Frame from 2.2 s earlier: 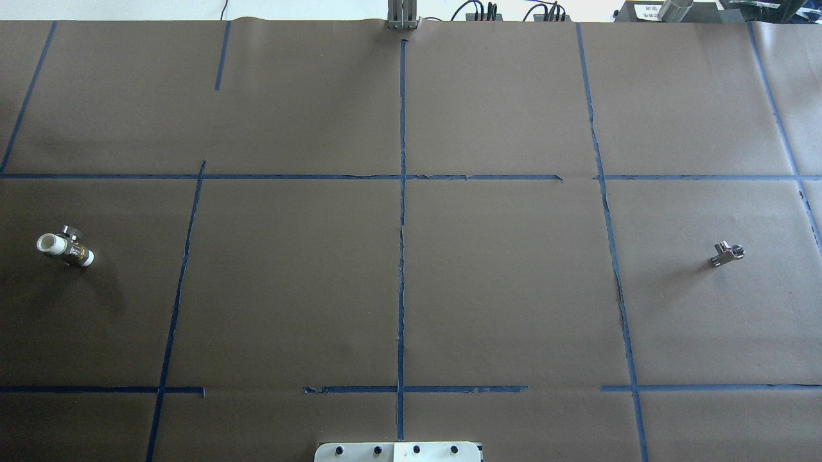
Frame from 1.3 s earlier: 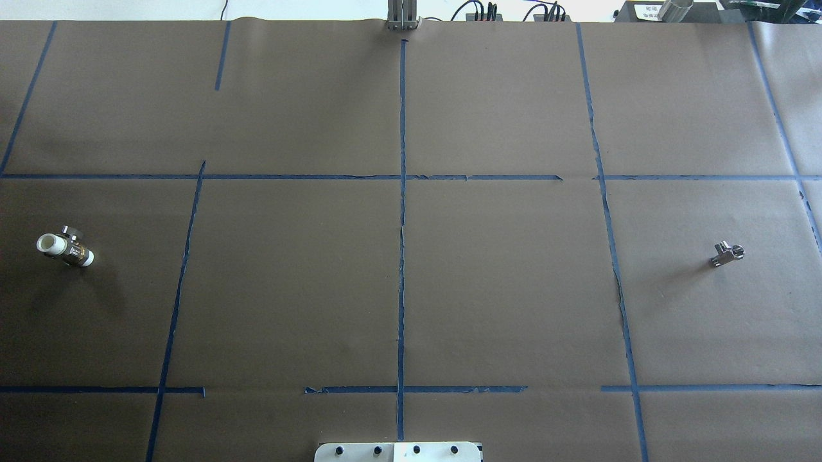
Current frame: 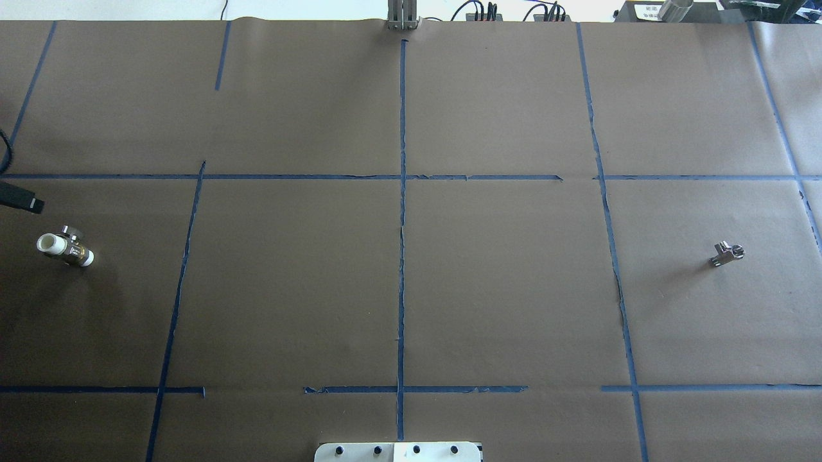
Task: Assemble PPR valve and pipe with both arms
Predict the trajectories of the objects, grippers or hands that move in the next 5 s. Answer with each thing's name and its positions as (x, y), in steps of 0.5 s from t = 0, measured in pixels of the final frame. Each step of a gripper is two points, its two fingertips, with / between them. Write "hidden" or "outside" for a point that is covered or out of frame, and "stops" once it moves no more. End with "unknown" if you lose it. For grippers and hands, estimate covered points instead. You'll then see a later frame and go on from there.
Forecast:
white PPR valve: (66, 249) (66, 249) (66, 249) (66, 249) (72, 245) (93, 232) (189, 227) (321, 226) (402, 235) (405, 244) (408, 254)
robot's left gripper: outside/(42, 207) (34, 219)/(81, 226) (33, 233)/(79, 240) (36, 243)/(80, 249) (53, 245)/(76, 247) (68, 232)/(92, 234) (168, 216)/(196, 216) (307, 221)/(335, 217) (389, 232)/(414, 228) (397, 253)/(420, 250) (395, 254)/(419, 251)

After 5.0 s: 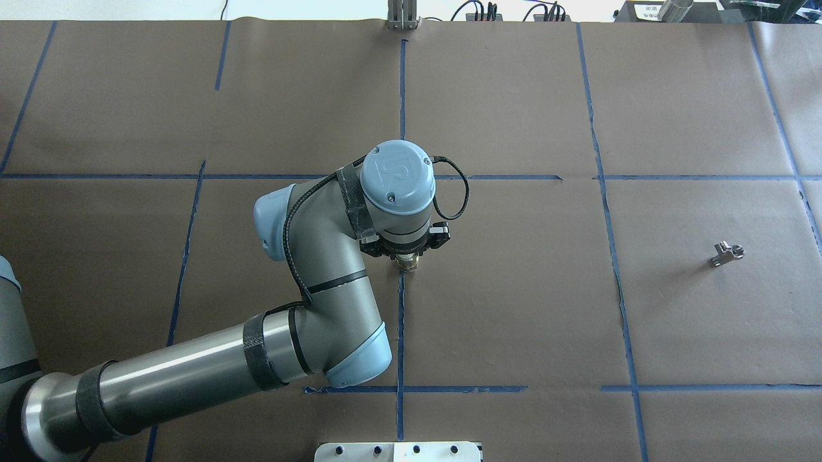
robot's left gripper: (395, 254)/(419, 251) (385, 249)/(431, 242) (355, 217)/(408, 212) (215, 185)/(269, 195) (9, 138)/(57, 160) outside outside outside outside outside outside
robot's right gripper: outside outside outside outside outside outside outside (773, 229)/(816, 221) (732, 252)/(775, 240) (719, 262)/(761, 250) (708, 257)/(748, 244)

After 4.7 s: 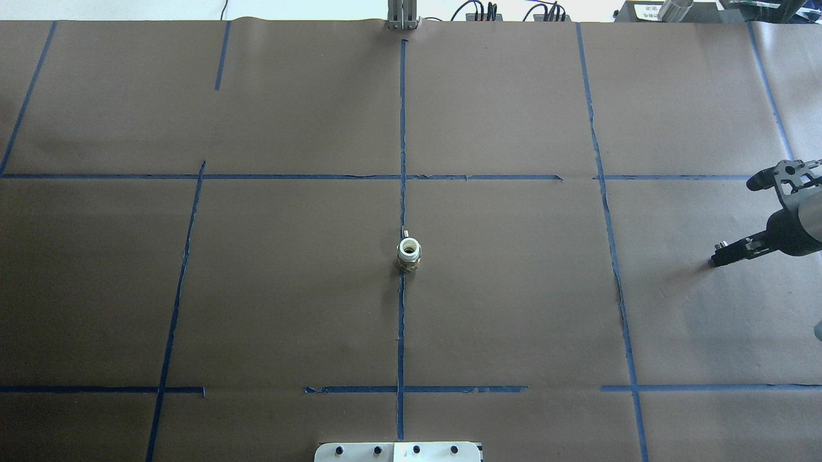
metal tee pipe fitting: (727, 254) (727, 254) (727, 254) (710, 239) (685, 217) (579, 195) (473, 210) (433, 230) (406, 243) (411, 225) (411, 226)
robot's right gripper: (714, 261)/(755, 248) (706, 256)/(745, 243) (715, 254)/(731, 249) (715, 251)/(727, 247) (674, 215)/(688, 214) (571, 190)/(587, 192) (466, 204)/(482, 208) (404, 229)/(419, 234) (399, 235)/(414, 242) (407, 220)/(421, 227) (409, 218)/(422, 226)

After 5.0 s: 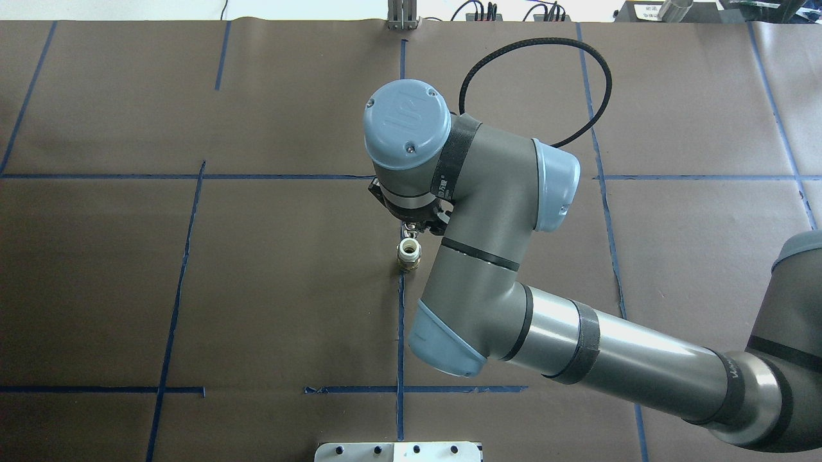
robot's right gripper: (409, 218)/(422, 226) (407, 225)/(421, 232) (407, 232)/(421, 239) (406, 234)/(420, 241) (402, 236)/(416, 243) (396, 236)/(419, 248) (382, 220)/(431, 241) (426, 165)/(478, 182) (555, 114)/(609, 118) (717, 131)/(767, 124) outside

